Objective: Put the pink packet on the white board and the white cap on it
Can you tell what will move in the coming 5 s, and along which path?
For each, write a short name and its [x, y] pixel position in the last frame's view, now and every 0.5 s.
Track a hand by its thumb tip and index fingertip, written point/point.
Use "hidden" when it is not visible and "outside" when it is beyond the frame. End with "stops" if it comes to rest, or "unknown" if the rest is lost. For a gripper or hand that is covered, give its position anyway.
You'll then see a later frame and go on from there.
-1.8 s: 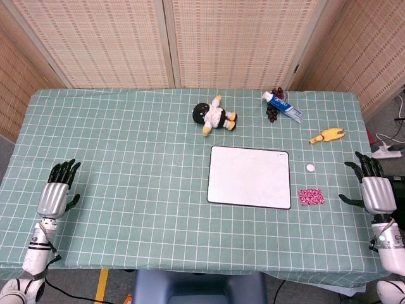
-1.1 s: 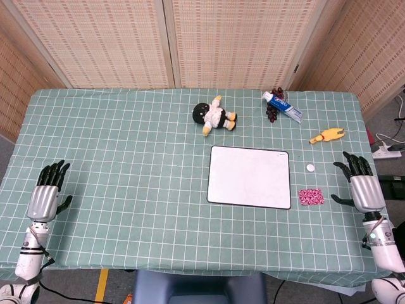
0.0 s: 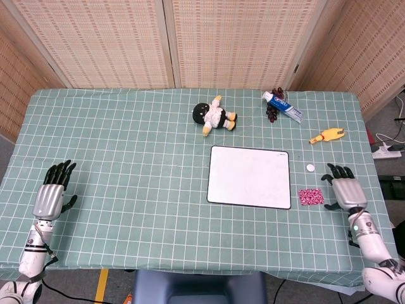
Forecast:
pink patterned packet: [311, 197] [311, 197] [311, 197] [311, 197] [306, 192] [275, 178] [255, 174] [252, 180] stops
right robot hand: [324, 205]/[321, 179] [319, 205]/[316, 183] [315, 206]/[312, 187] [314, 206]/[311, 188] [309, 201]/[306, 183] [279, 187]/[276, 170] [258, 182]/[255, 166] [264, 181]/[258, 157] [301, 176]/[300, 155] [311, 177]/[313, 159] [311, 175]/[312, 161]

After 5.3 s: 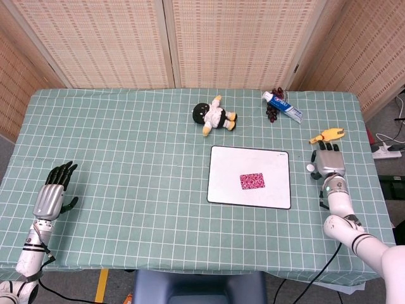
white round cap: [310, 168] [310, 168] [310, 168] [310, 168] [310, 168] [302, 167] [283, 170] [264, 178] [258, 179] [256, 180] [254, 180]
right robot hand: [311, 174]/[312, 161] [312, 173]/[313, 163] [311, 173]/[312, 163] [309, 173]/[310, 163] [309, 173]/[309, 163] [301, 173]/[302, 163] [283, 176]/[282, 166] [264, 184]/[261, 174] [259, 184]/[256, 174] [256, 185]/[254, 175] [262, 186]/[256, 164]

